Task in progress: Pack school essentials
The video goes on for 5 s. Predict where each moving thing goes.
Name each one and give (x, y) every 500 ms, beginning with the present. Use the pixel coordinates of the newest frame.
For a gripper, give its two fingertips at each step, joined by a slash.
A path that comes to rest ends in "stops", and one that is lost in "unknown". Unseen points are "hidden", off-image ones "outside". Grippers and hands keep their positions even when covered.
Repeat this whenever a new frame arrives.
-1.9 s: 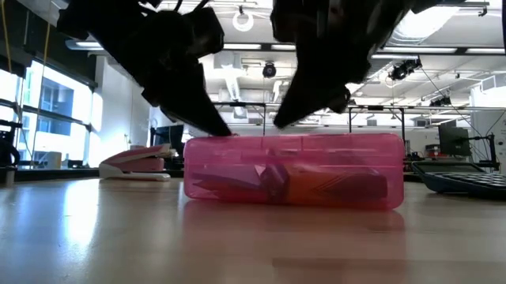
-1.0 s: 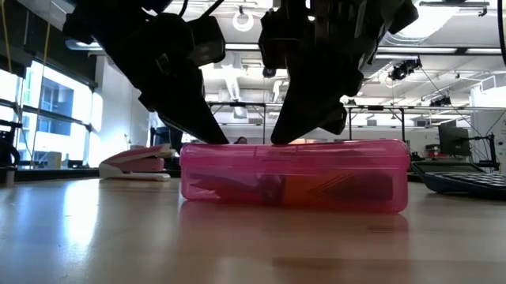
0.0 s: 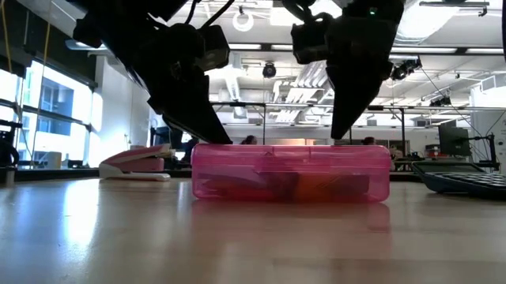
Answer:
pink translucent pencil box: (291, 173) (291, 173) (289, 174) (285, 173) (269, 173) (264, 173) (261, 173) (261, 173) (262, 172) (264, 171) (266, 169)
robot's left gripper: (224, 161)/(224, 161) (225, 160)/(225, 160) (225, 162)/(225, 162) (222, 171)/(222, 171) (207, 155)/(207, 155) (187, 138)/(187, 138) (199, 150)/(199, 150) (198, 166)/(198, 166) (195, 166)/(195, 166) (200, 132)/(200, 132) (203, 128)/(203, 128)
robot's right gripper: (334, 140)/(334, 140) (343, 148)/(343, 148) (344, 169)/(344, 169) (341, 174)/(341, 174) (333, 173)/(333, 173) (325, 172)/(325, 172) (323, 172)/(323, 172) (325, 173)/(325, 173) (324, 172)/(324, 172) (311, 151)/(311, 151) (314, 146)/(314, 146)

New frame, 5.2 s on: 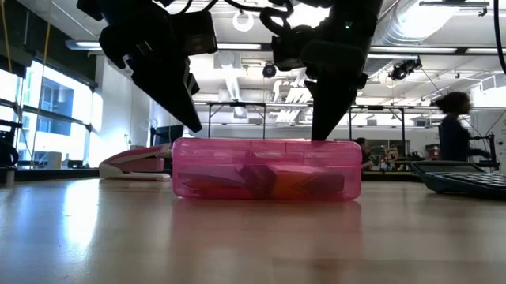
robot's left gripper: (201, 129)/(201, 129) (207, 125)/(207, 125) (207, 119)/(207, 119) (194, 47)/(194, 47) (159, 44)/(159, 44) (144, 74)/(144, 74) (136, 88)/(136, 88) (136, 62)/(136, 62) (139, 71)/(139, 71) (137, 85)/(137, 85) (137, 87)/(137, 87)
robot's right gripper: (314, 145)/(314, 145) (309, 139)/(309, 139) (310, 111)/(310, 111) (317, 35)/(317, 35) (347, 15)/(347, 15) (337, 33)/(337, 33) (347, 21)/(347, 21) (372, 22)/(372, 22) (387, 51)/(387, 51) (395, 66)/(395, 66) (396, 92)/(396, 92)

